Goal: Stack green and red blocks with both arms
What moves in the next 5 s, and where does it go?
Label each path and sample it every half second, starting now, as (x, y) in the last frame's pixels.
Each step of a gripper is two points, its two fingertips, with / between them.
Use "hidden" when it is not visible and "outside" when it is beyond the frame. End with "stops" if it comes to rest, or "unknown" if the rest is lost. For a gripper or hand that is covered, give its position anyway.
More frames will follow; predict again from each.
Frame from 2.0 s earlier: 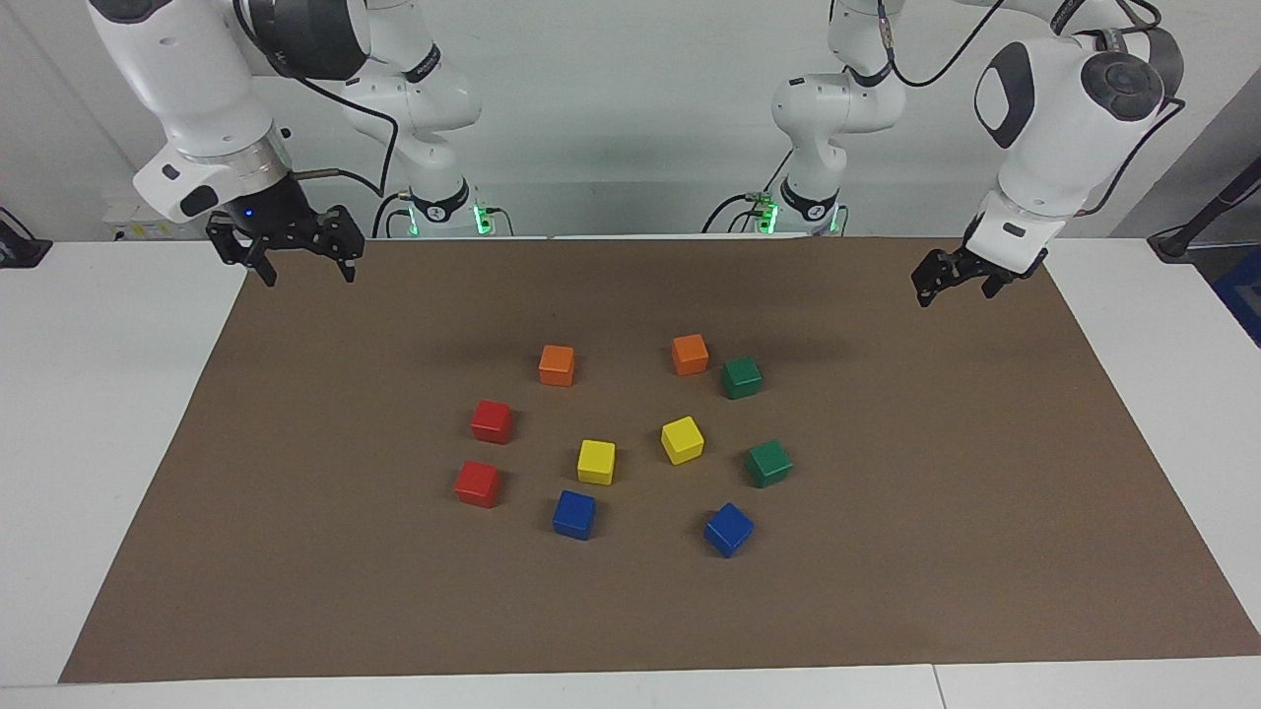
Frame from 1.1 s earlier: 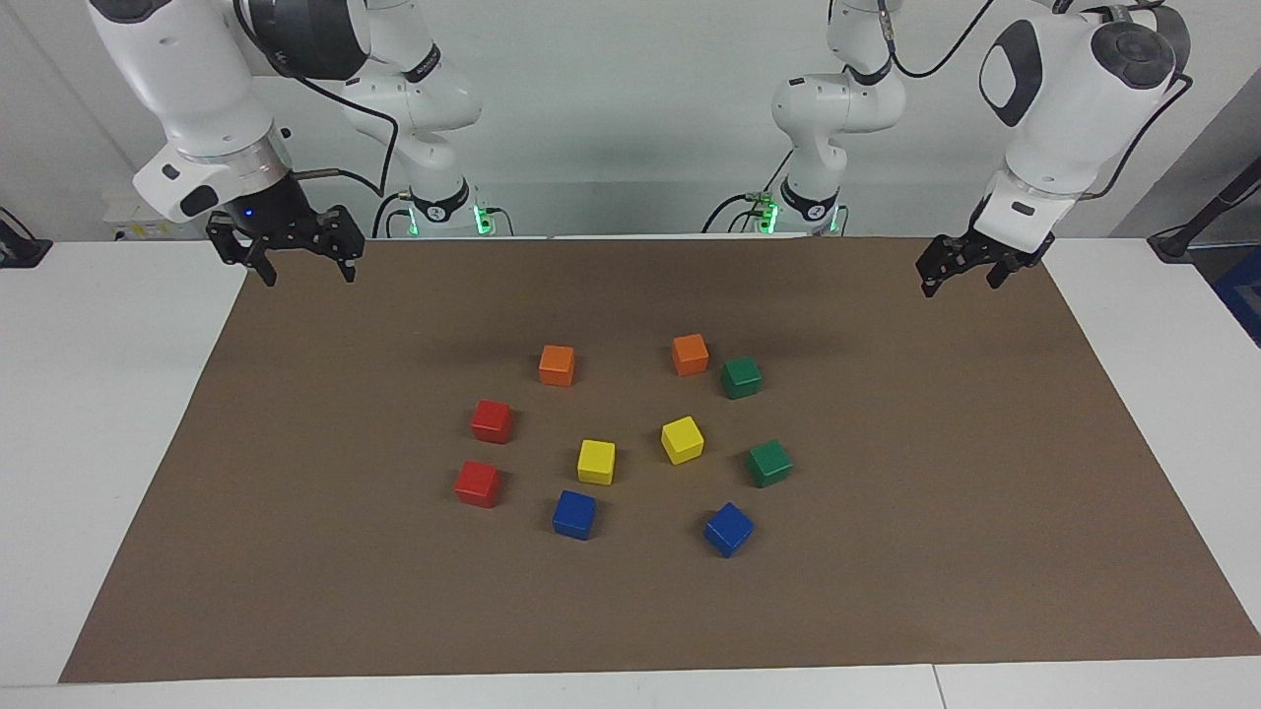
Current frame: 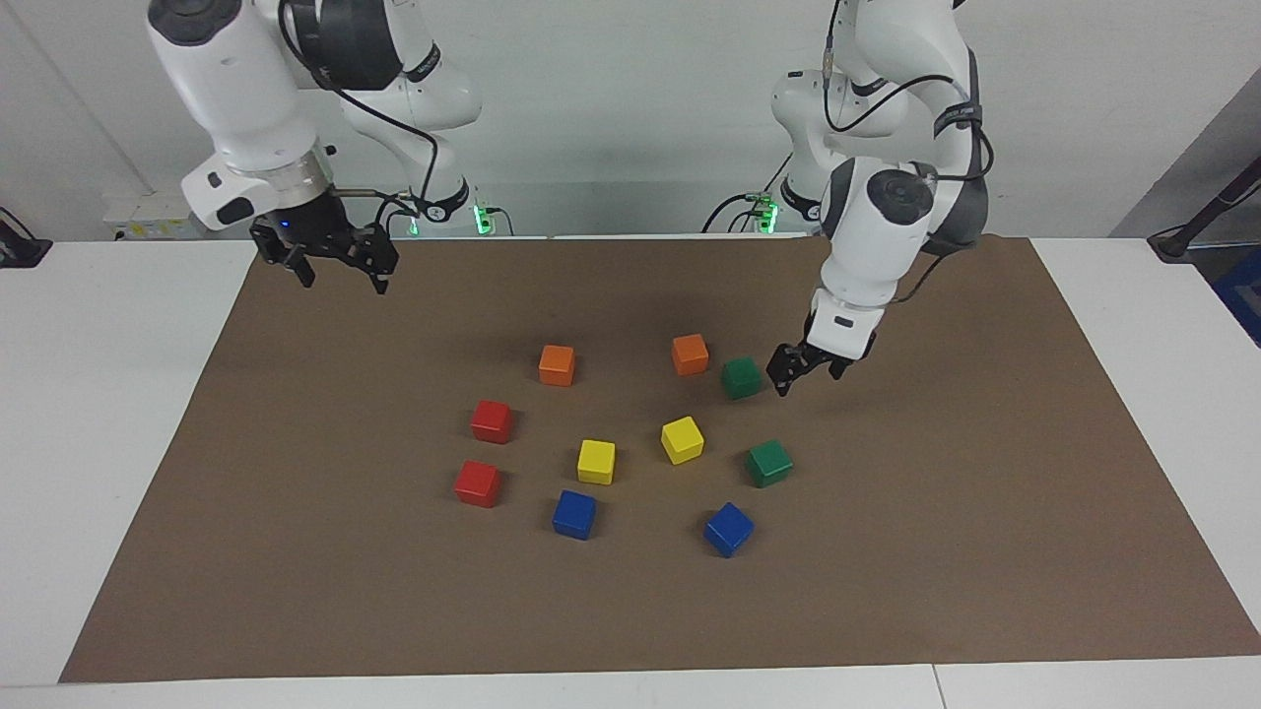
red block: (493, 421) (493, 421) (493, 421) (493, 421) (493, 421) (491, 421) (493, 421) (391, 413) (319, 414) (327, 428) (327, 431)
green block: (741, 378) (741, 378) (741, 378) (741, 378) (790, 387) (883, 404) (926, 412) stops
green block: (768, 463) (768, 463) (768, 463) (768, 463) (768, 463) (768, 463) (768, 463) (768, 463) (768, 463) (770, 462) (801, 448)
robot's left gripper: (790, 390)/(839, 374) (750, 401)/(798, 387) (731, 396)/(777, 383) (729, 396)/(754, 387) (830, 410)/(858, 403) (913, 424)/(941, 421) (911, 430)/(957, 428) (823, 464)/(870, 442) (775, 485)/(817, 459) (752, 483)/(795, 459) (779, 463)/(805, 448)
robot's right gripper: (306, 281)/(374, 286) (433, 344)/(488, 361) (452, 393)/(503, 409) (457, 410)/(507, 426) (460, 421)/(511, 435) (464, 425)/(509, 433) (481, 425)/(511, 429) (375, 415)/(410, 415) (308, 420)/(342, 419) (315, 438)/(347, 437) (297, 433)/(353, 432)

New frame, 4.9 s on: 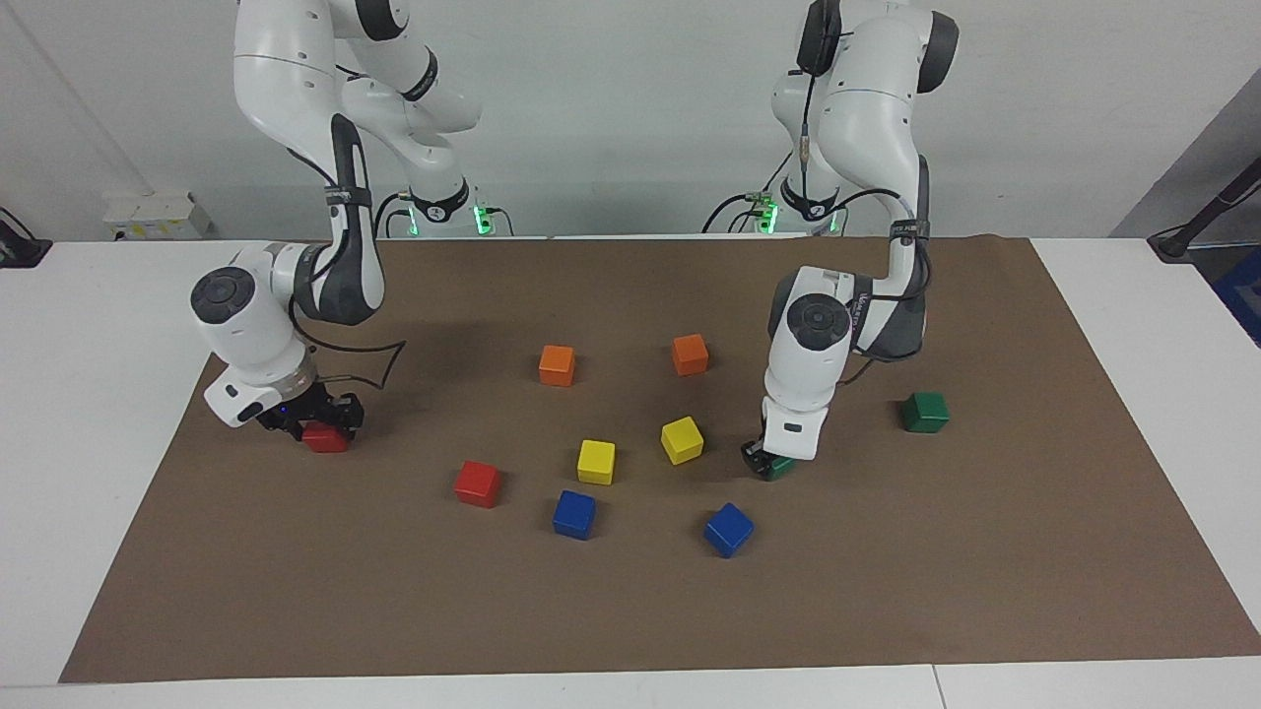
red block: (477, 483) (477, 483) (477, 483) (477, 483) (477, 483) (476, 484) (435, 469) (336, 427) (308, 421) stops
green block: (772, 459) (898, 412) (966, 386) (955, 391) (947, 396) stops
robot's left gripper: (766, 471)/(791, 455) (926, 400)/(958, 394) (946, 393)/(977, 394) (934, 400)/(965, 401) (930, 402)/(961, 403) (919, 402)/(962, 404) (947, 365)/(1004, 366) (964, 312)/(1021, 304) (955, 305)/(1012, 297) (948, 292)/(1007, 285) (956, 283)/(1016, 276)
robot's right gripper: (304, 437)/(349, 435) (287, 422)/(349, 419) (406, 432)/(466, 443) (441, 483)/(499, 496) (451, 492)/(506, 504) (461, 494)/(495, 497) (440, 486)/(474, 488) (301, 420)/(338, 418) (300, 432)/(335, 431) stops

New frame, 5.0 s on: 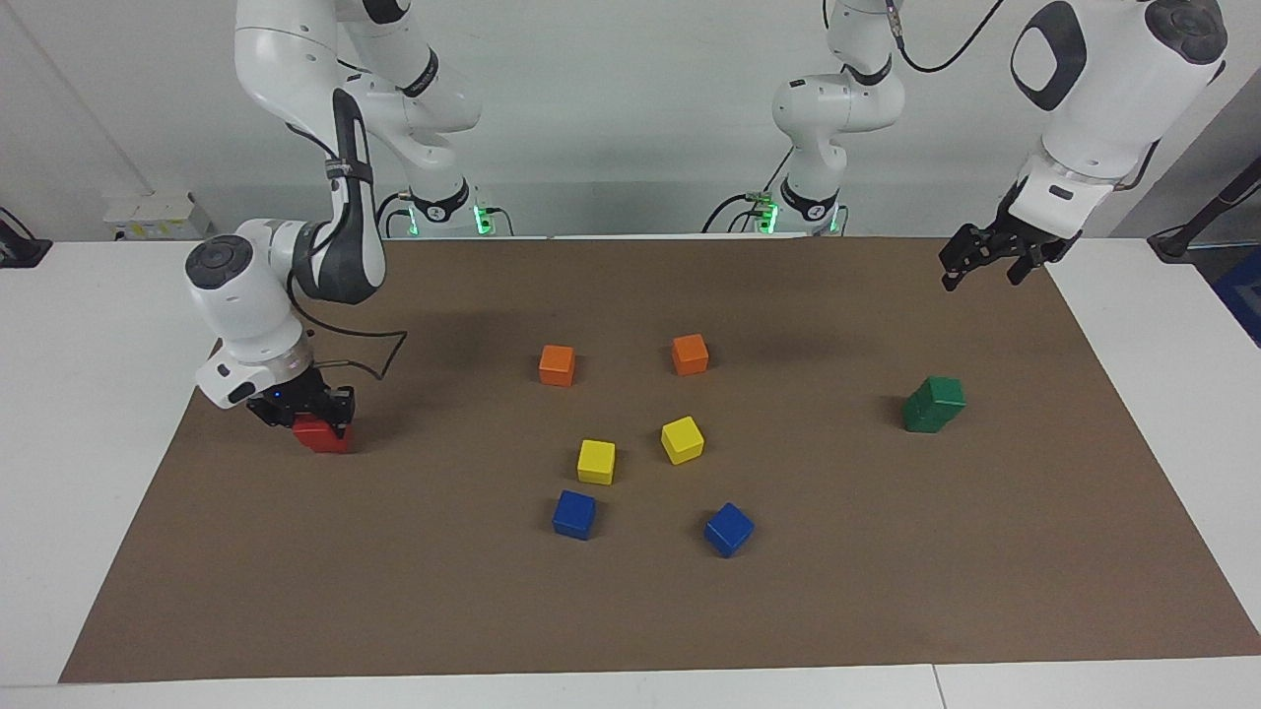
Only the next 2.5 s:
robot's right gripper: (301, 434)/(336, 433) (289, 422)/(347, 421) (257, 376)/(323, 375) (274, 304)/(344, 298) (275, 272)/(346, 265) (272, 272)/(343, 267)

